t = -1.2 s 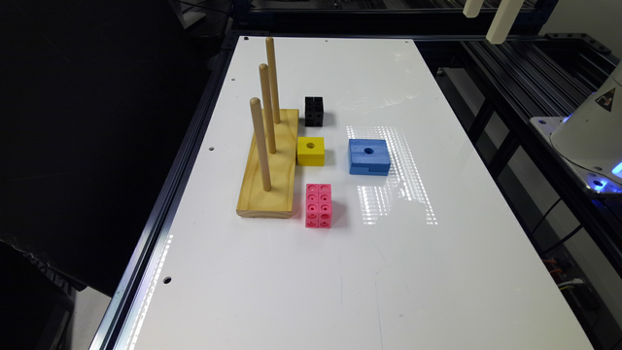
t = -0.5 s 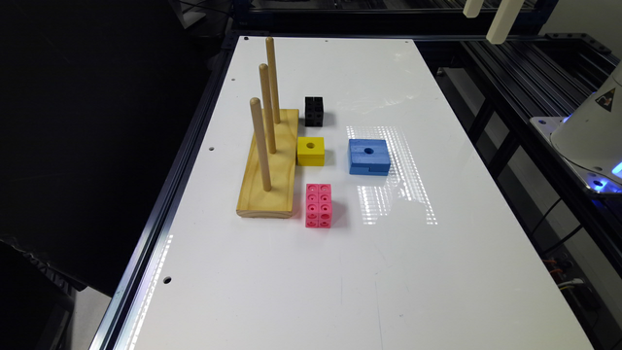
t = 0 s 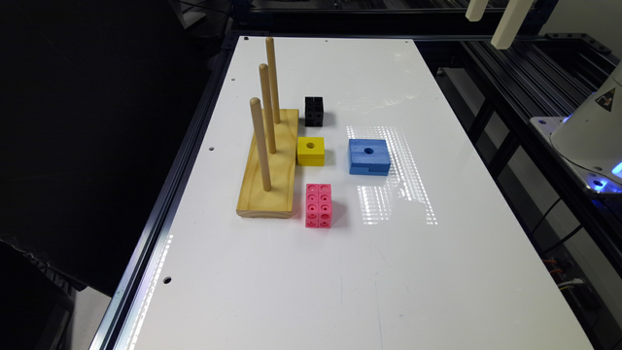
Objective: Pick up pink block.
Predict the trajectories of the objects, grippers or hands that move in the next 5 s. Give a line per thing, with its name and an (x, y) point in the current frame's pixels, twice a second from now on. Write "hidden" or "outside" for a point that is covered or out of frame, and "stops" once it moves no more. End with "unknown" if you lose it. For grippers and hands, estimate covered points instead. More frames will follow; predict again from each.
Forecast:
gripper: (484, 26) (481, 29) (455, 40) (430, 49) (418, 53) (398, 63) (381, 70) (373, 67) (357, 101) (351, 106) (345, 131)

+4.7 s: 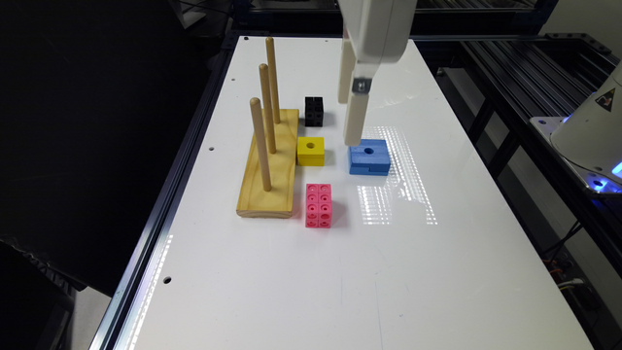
pink block: (319, 205) (319, 205) (319, 205) (319, 205) (319, 205) (319, 205) (319, 205) (319, 200) (320, 193) (324, 173) (328, 144)
gripper: (351, 111) (344, 140) (338, 158) (334, 167) (331, 179) (326, 198) (320, 199) (320, 202) (320, 197) (321, 177) (327, 144)

